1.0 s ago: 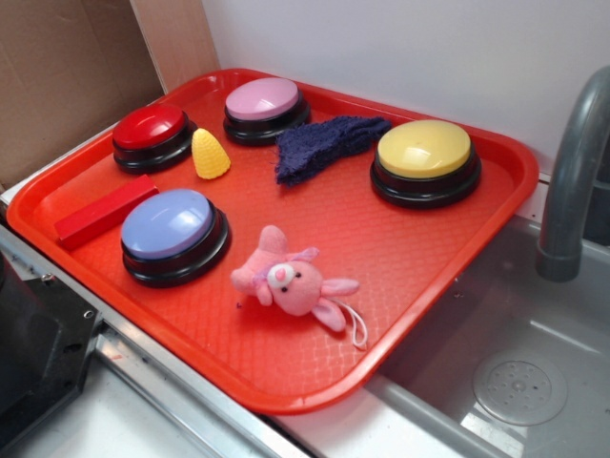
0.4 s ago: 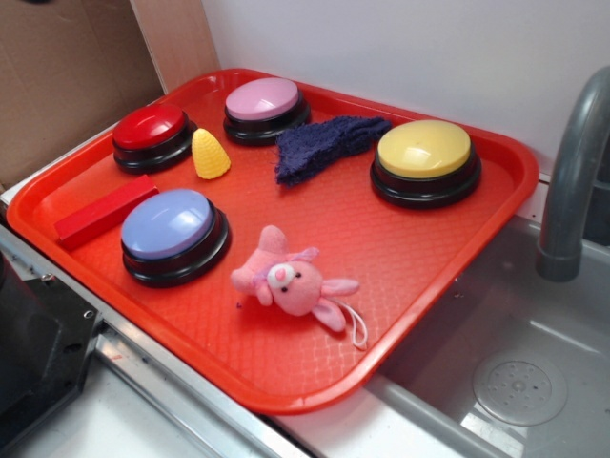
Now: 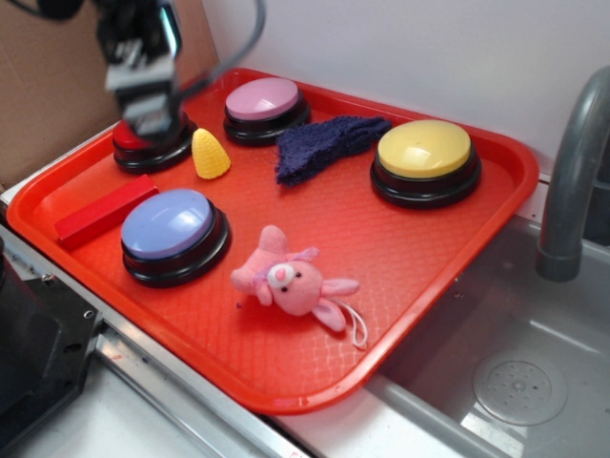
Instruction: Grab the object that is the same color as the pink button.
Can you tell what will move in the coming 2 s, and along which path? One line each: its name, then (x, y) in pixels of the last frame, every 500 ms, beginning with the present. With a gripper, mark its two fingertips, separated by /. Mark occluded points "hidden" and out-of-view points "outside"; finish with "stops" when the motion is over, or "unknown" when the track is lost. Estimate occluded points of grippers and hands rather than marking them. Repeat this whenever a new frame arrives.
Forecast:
pink plush bunny: (291, 281) (291, 281) (289, 283) (304, 274) (323, 261)
robot's right gripper: (175, 63)/(179, 120) (247, 177)/(203, 238) (289, 228)/(245, 283) (308, 266)/(263, 312) (311, 275)/(284, 306)

